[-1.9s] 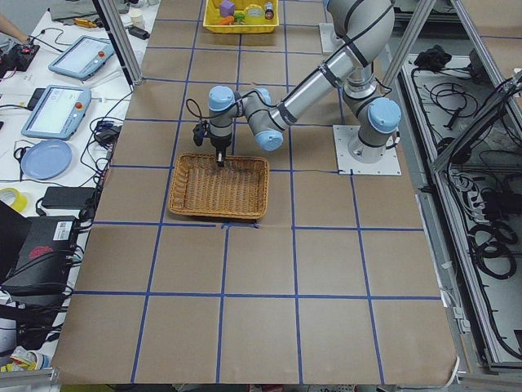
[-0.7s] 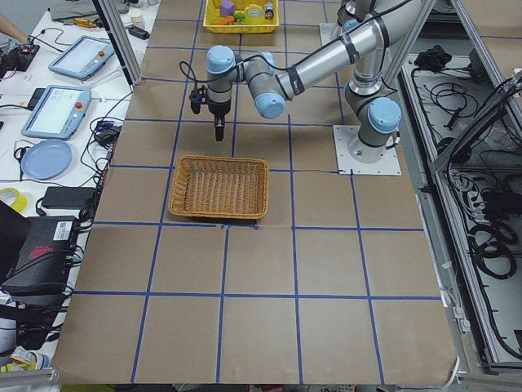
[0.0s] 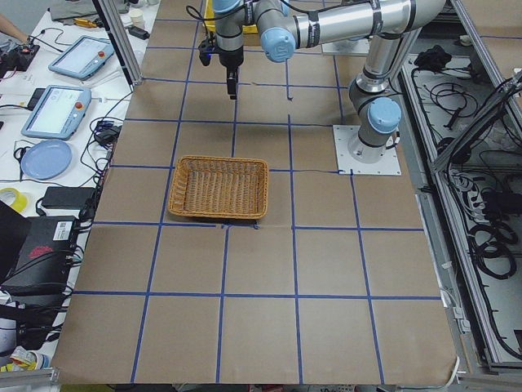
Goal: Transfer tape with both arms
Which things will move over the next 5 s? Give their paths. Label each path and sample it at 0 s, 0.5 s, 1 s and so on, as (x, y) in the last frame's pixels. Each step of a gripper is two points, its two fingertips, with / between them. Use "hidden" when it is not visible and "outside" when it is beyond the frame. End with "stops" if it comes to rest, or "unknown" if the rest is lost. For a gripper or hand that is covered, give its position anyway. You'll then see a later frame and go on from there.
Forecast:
robot's left gripper: (234, 99)/(235, 81) (238, 87)/(240, 70) (239, 87)/(241, 70) (239, 87)/(241, 70) (239, 88)/(242, 71) stops
robot's right gripper: outside outside outside outside outside (244, 3)/outside (249, 18)/(255, 10) (251, 23)/(257, 15) (253, 20)/(255, 18) (248, 10)/(249, 8) (240, 17)/(242, 15)

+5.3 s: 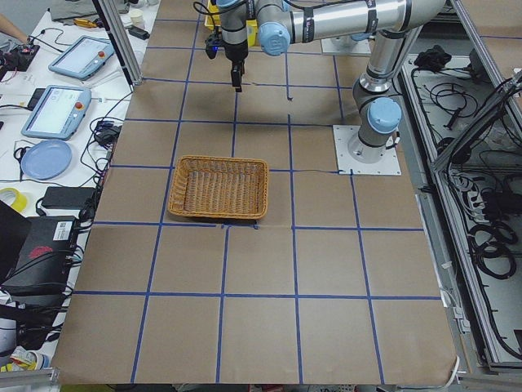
yellow tape roll: (249, 36) (253, 70) (260, 89) (260, 90) (260, 90) (260, 91) (260, 91) (260, 91) (258, 92) (253, 95) (248, 98)
robot's left gripper: (239, 92)/(242, 75) (239, 93)/(242, 76) (239, 93)/(242, 76) (240, 92)/(242, 74) (246, 85)/(248, 68) (250, 83)/(252, 67) (254, 92)/(256, 76) (258, 101)/(259, 86) (262, 104)/(263, 91) (262, 100)/(262, 96) (250, 105)/(251, 102)
robot's right gripper: (237, 39)/(240, 38) (244, 74)/(247, 72) (253, 91)/(256, 89) (242, 85)/(255, 78) (228, 45)/(240, 36) (237, 10)/(243, 0) (244, 1)/outside outside stops

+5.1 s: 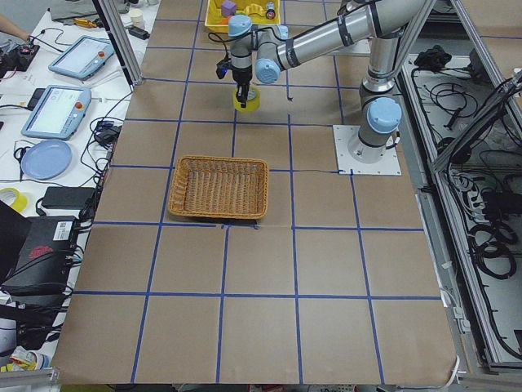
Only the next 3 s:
yellow tape roll: (246, 99) (239, 134) (233, 165) (231, 180) stops
robot's left gripper: (244, 108)/(245, 105) (232, 139)/(234, 135) (227, 180)/(229, 176) (225, 190)/(227, 185) (219, 191)/(226, 178) (209, 163)/(219, 148) (220, 118)/(224, 102)

